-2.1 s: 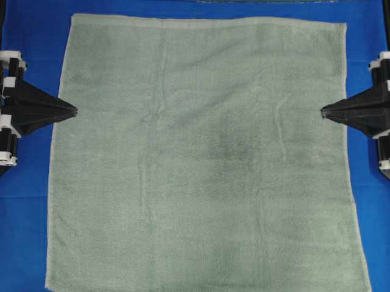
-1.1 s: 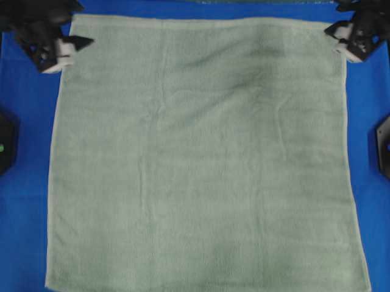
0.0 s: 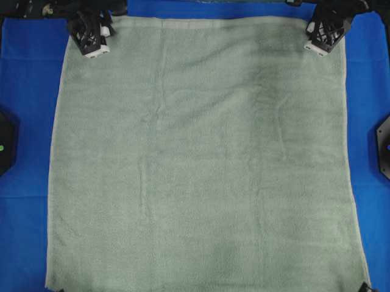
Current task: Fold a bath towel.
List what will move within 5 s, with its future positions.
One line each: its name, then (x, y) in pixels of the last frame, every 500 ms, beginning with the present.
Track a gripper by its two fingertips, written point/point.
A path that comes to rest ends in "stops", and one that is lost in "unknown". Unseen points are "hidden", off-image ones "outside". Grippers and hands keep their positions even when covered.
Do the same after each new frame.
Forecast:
light green bath towel: (204, 157) (204, 156) (204, 154) (204, 181) (203, 207) (201, 221) stops
robot's left gripper: (111, 16)/(115, 28) (102, 28)/(103, 34) (93, 2)/(95, 8) (90, 115)/(91, 121) (82, 242)/(82, 248) (87, 286)/outside (91, 291)/outside (100, 269)/outside (90, 156)/(96, 188) (81, 144)/(88, 174) (81, 151)/(85, 168)
robot's right gripper: (308, 33)/(316, 16) (311, 34)/(317, 22) (326, 8)/outside (317, 109)/(322, 95) (330, 236)/(331, 221) outside/(325, 277) outside/(324, 275) (327, 284)/(329, 243) (321, 176)/(334, 144) (315, 167)/(328, 138) (312, 166)/(317, 152)

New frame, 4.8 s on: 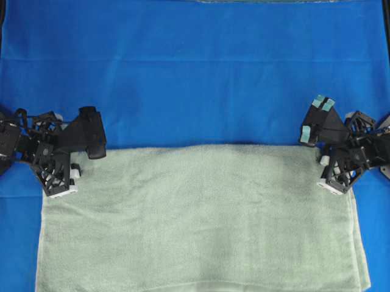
light green bath towel: (201, 222) (199, 220) (199, 147) (231, 153) (263, 159) (276, 163) (239, 158) (210, 154) stops
robot's left gripper: (82, 150)/(87, 170) (67, 146)/(69, 153) (40, 133)/(42, 141) (89, 209)/(88, 220) (141, 286)/outside (142, 261)/(144, 272) (79, 176)/(84, 182) (73, 160)/(86, 177) (74, 149)/(91, 179) (78, 144)/(89, 179) (78, 144)/(89, 179)
robot's right gripper: (315, 162)/(321, 147) (316, 158)/(322, 143) (345, 103)/(353, 85) outside outside (389, 19)/outside (275, 25)/(287, 13) (256, 21)/(269, 5) (278, 25)/outside (304, 60)/(334, 36) (302, 69)/(329, 49)

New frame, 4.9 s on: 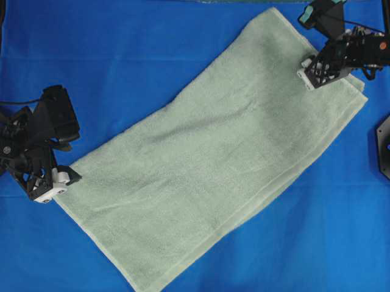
light green bath towel: (210, 154) (211, 154) (207, 157) (186, 170) (176, 175) (172, 178) stops
robot's left gripper: (78, 144)/(89, 179) (78, 144)/(89, 179) (81, 144)/(91, 180) (84, 146)/(94, 181) (86, 146)/(95, 182) (87, 146)/(94, 182) (95, 163)/(90, 205) (103, 245)/(72, 280) (129, 246)/(102, 275) (131, 244)/(116, 262) (124, 240)/(119, 246)
robot's right gripper: (302, 68)/(329, 48) (311, 67)/(323, 59) (304, 75)/(316, 65) (228, 146)/(239, 133) (187, 171)/(197, 158) (183, 177)/(208, 147) (206, 164)/(232, 132) (233, 151)/(259, 121) (235, 149)/(261, 119) (236, 150)/(261, 119) (236, 155)/(260, 124)

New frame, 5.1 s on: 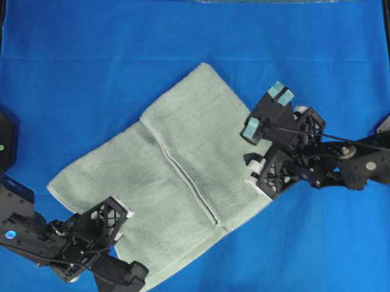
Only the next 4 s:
light green bath towel: (173, 176) (192, 164) (212, 152) (216, 150) stops
robot's left gripper: (121, 237)/(116, 243) (181, 168)/(176, 174) (268, 128)/(262, 133) (271, 107)/(260, 137) (261, 93)/(252, 136) (215, 93)/(214, 148) (85, 82)/(75, 143) (19, 86)/(9, 139) unknown
robot's right gripper: (239, 160)/(262, 128) (273, 171)/(294, 137) (292, 162)/(313, 128) (292, 161)/(313, 127) (289, 159)/(311, 124) (271, 152)/(289, 109) (303, 136)/(315, 85) (361, 114)/(368, 65) unknown

